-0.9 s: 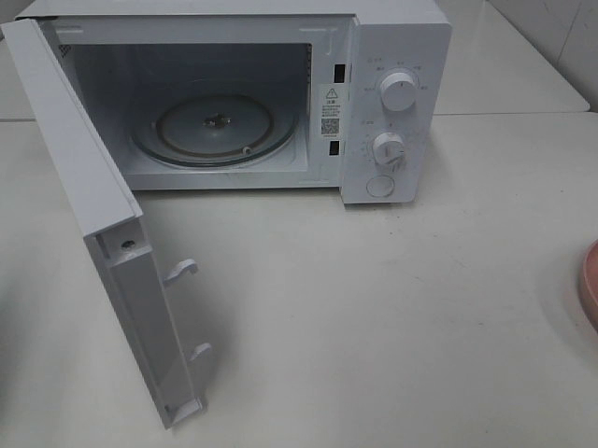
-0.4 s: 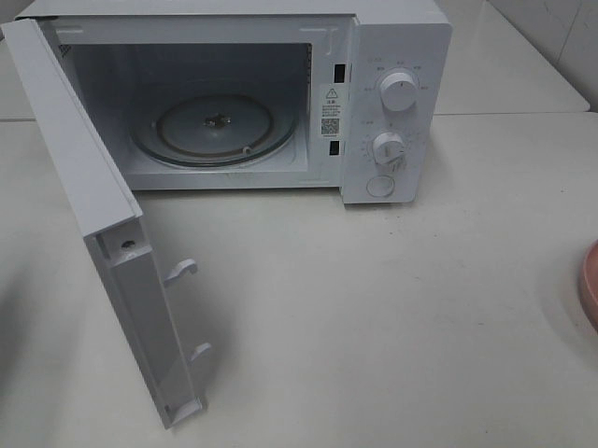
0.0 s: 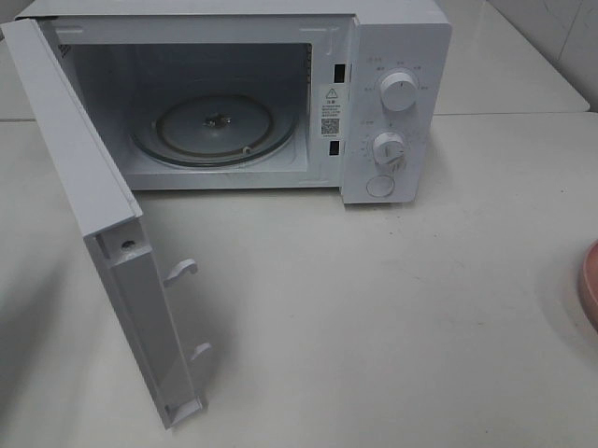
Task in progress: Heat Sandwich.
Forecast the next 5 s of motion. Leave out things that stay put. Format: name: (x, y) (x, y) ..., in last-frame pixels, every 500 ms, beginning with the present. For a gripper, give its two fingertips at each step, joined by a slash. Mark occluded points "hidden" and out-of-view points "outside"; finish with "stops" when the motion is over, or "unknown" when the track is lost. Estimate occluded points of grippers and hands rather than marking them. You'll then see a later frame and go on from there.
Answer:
white microwave door: (99, 207) (105, 205) (192, 138) (195, 125) (195, 117) (195, 112) stops
black robot gripper: outside (61, 195)/(50, 150) (161, 172)/(149, 132) (243, 136)/(223, 100) (300, 126)/(276, 93) (340, 126)/(314, 95) (348, 127)/(321, 96) (346, 120)/(318, 95) (330, 141)/(302, 117) (304, 174)/(284, 149) (275, 211)/(257, 193)

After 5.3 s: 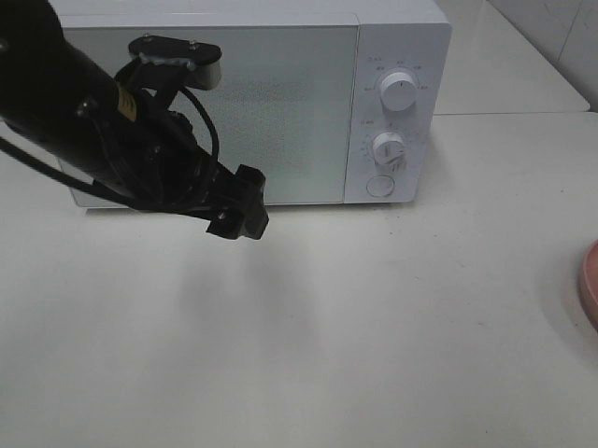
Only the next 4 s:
black robot gripper: (259, 231)/(234, 222) (176, 253)/(79, 228) (61, 259)/(0, 233) outside outside outside outside outside outside

